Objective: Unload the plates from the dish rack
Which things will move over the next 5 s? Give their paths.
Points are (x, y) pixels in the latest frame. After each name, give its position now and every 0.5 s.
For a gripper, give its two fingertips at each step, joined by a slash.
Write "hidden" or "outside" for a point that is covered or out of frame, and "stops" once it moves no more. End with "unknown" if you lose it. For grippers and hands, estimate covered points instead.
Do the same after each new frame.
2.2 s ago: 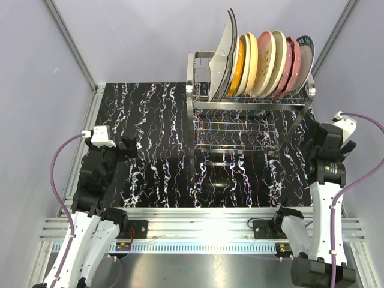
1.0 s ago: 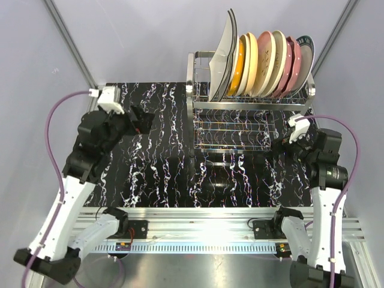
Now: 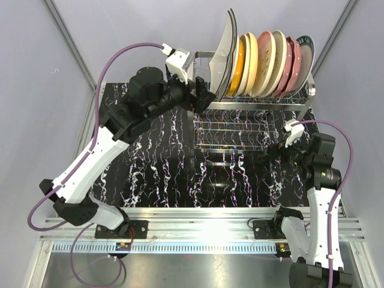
robot's left gripper: (197, 85)/(215, 95) (209, 82)/(223, 90) (214, 76)/(223, 82) (218, 78)/(226, 83) (220, 79)/(224, 82) (220, 78)/(224, 81) (219, 78)/(223, 80) (221, 76)/(225, 79) (221, 76)/(225, 79) (221, 75)/(225, 78) (218, 73)/(222, 76)

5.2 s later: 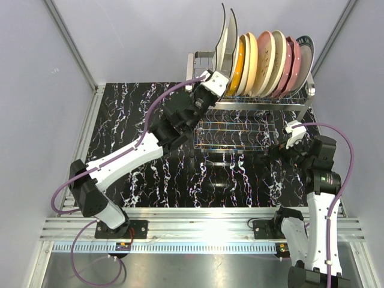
white square plate with black rim: (220, 51) (219, 49) (217, 48) (219, 54) (214, 56) (211, 58) (211, 58) (211, 58) (209, 57) (208, 53) (208, 50)
robot's left gripper: (218, 72)/(222, 74) (218, 72)/(221, 74) (217, 69)/(220, 71) (215, 60)/(218, 62) (194, 37)/(194, 37) (179, 19)/(200, 24) (202, 52)/(219, 56) (206, 53)/(219, 57) (213, 56)/(215, 57) (212, 53)/(214, 54) (211, 52)/(214, 53)

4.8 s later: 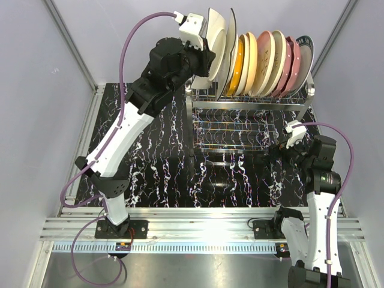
white square plate with black rim: (208, 50) (206, 46) (202, 39) (188, 33) (163, 37) (138, 53) (121, 85) (128, 98) (129, 100) stops
robot's left gripper: (211, 52)/(214, 53) (210, 49)/(213, 50) (202, 39)/(205, 40) (188, 31)/(191, 33) (164, 36)/(167, 38) (141, 56)/(144, 57) (127, 86)/(130, 86) (138, 101)/(140, 101) (138, 100)/(139, 100) (135, 101)/(141, 105) (134, 103)/(145, 108)

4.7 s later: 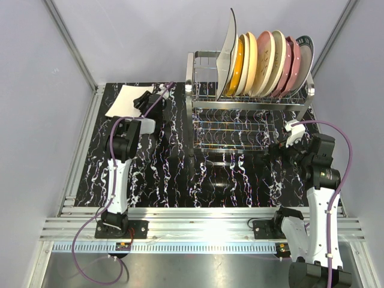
robot's left gripper: (134, 101)/(141, 106) (133, 105)/(146, 111) (131, 94)/(150, 97) (129, 89)/(151, 89) (123, 106)/(146, 108) (141, 120)/(157, 128) (166, 120)/(179, 132) (184, 111)/(201, 124) (204, 84)/(221, 96) (216, 76)/(230, 86) (219, 70)/(231, 78)
robot's right gripper: (262, 157)/(280, 149) (262, 157)/(281, 149) (262, 158)/(280, 148) (264, 162)/(282, 148) (265, 150)/(283, 136) (262, 147)/(279, 137) (258, 152)/(275, 143) (257, 155)/(274, 145) (259, 156)/(277, 146) stops

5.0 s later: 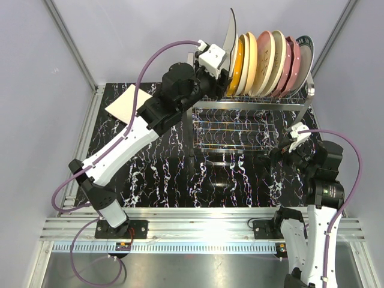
white square plate with black rim: (227, 55) (227, 55) (227, 55) (227, 55) (224, 54) (217, 54) (218, 52) (217, 51) (214, 50) (212, 51) (210, 50)
robot's left gripper: (219, 70)/(231, 78) (221, 67)/(231, 74) (221, 74)/(234, 83) (221, 75)/(232, 82) (214, 71)/(226, 77) (213, 67)/(223, 72) (217, 63)/(222, 66) (220, 62)/(221, 63) (217, 60)/(218, 60) (216, 59)/(217, 59) (213, 57)/(214, 57)

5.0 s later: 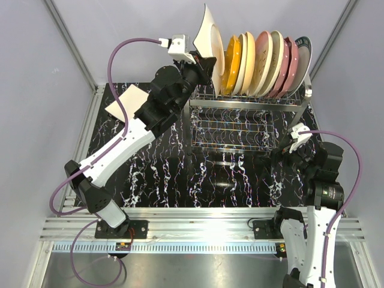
white square plate with black rim: (209, 50) (209, 48) (208, 44) (206, 47) (203, 42) (199, 39) (174, 38) (158, 44) (149, 63) (132, 91) (128, 102)
robot's left gripper: (213, 57)/(214, 57) (212, 56)/(213, 56) (209, 50)/(210, 50) (204, 42)/(205, 42) (200, 35)/(201, 35) (193, 26)/(193, 26) (156, 23)/(156, 23) (144, 32)/(145, 32) (145, 51)/(146, 52) (134, 88)/(135, 89) (149, 104)/(150, 104)

